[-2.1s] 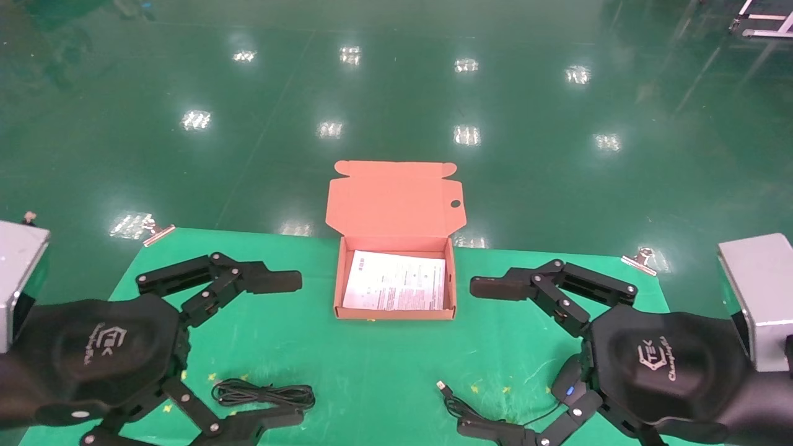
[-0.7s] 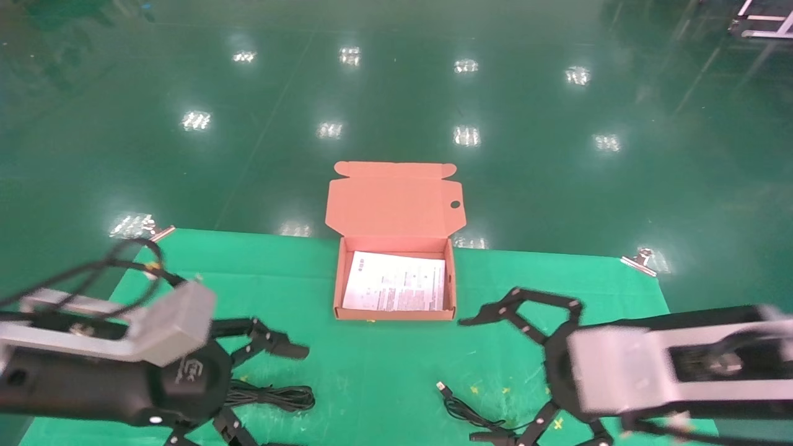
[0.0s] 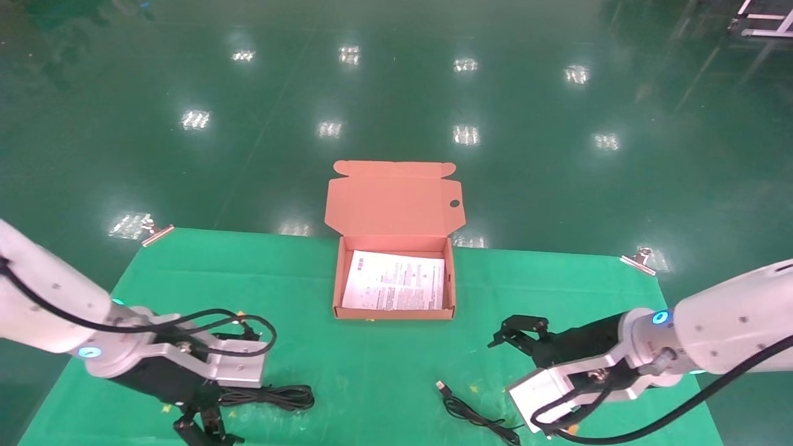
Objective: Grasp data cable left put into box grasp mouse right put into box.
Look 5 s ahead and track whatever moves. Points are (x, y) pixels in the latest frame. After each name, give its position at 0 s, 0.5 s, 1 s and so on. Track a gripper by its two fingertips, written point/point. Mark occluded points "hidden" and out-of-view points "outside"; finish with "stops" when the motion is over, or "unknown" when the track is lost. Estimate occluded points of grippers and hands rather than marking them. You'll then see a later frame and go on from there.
black coiled data cable: (263, 394) (263, 394) (263, 394) (263, 394) (263, 394) (264, 393) (267, 390) (261, 380) (274, 230) (294, 145) (239, 182)
black wired mouse: (570, 383) (570, 383) (570, 383) (570, 383) (570, 383) (570, 383) (570, 383) (566, 369) (508, 242) (400, 156) (405, 182)
robot's left gripper: outside/(262, 386) (255, 429)/(262, 376) (261, 432)/(265, 382) (259, 425)/(261, 377) (260, 422)/(261, 379) (263, 414)/(263, 388) (264, 405)/(264, 397) (261, 376)/(262, 370) (271, 242)/(271, 236) (284, 163)/(283, 157) (232, 193)/(231, 187)
robot's right gripper: (524, 417)/(493, 363) (515, 444)/(496, 387) outside/(491, 394) (496, 443)/(488, 392) (495, 439)/(488, 392) (491, 430)/(487, 401) (488, 420)/(487, 411) (503, 377)/(502, 373) (503, 185)/(504, 182) (431, 93)/(432, 89) (414, 137)/(415, 134)

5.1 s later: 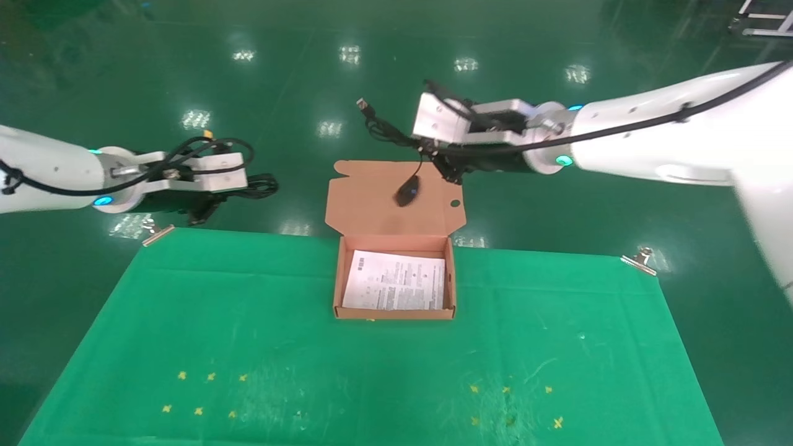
black coiled data cable: (228, 190) (192, 192) (188, 192) (188, 192) (188, 192) (215, 202) (301, 216) (356, 231) (373, 248) (389, 265) (394, 276)
black wired mouse: (406, 187) (376, 241) (369, 263) (369, 266) (372, 270) (378, 275) stops
robot's left gripper: (215, 197)/(214, 191) (174, 204)/(173, 198) (173, 205)/(172, 199) (173, 205)/(172, 199) (173, 205)/(172, 199) (195, 212)/(194, 207) (303, 222)/(303, 216) (360, 232)/(360, 227) (386, 245)/(386, 240) (383, 235)/(383, 226) (369, 172)/(366, 146)
robot's right gripper: (407, 144)/(407, 140) (362, 182)/(362, 178) (384, 237)/(385, 235) (390, 251)/(390, 248) (391, 254)/(390, 250) (401, 243)/(400, 230) (479, 203)/(484, 169) (553, 219)/(564, 168) (571, 227)/(585, 174) (572, 222)/(586, 168) (591, 163)/(608, 106)

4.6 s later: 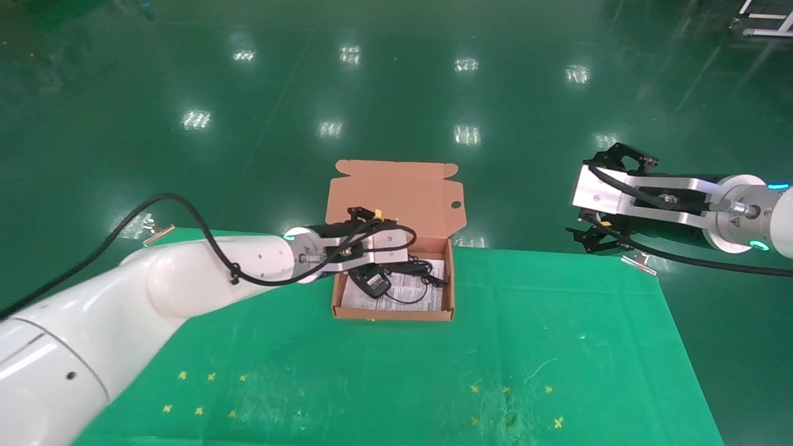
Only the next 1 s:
black coiled data cable: (393, 269) (395, 278) (397, 286)
robot's left gripper: (380, 221)/(379, 209) (368, 175)/(364, 146) (370, 226)/(356, 186)
robot's right gripper: (574, 210)/(589, 156) (591, 165)/(607, 109) (554, 227)/(572, 176)

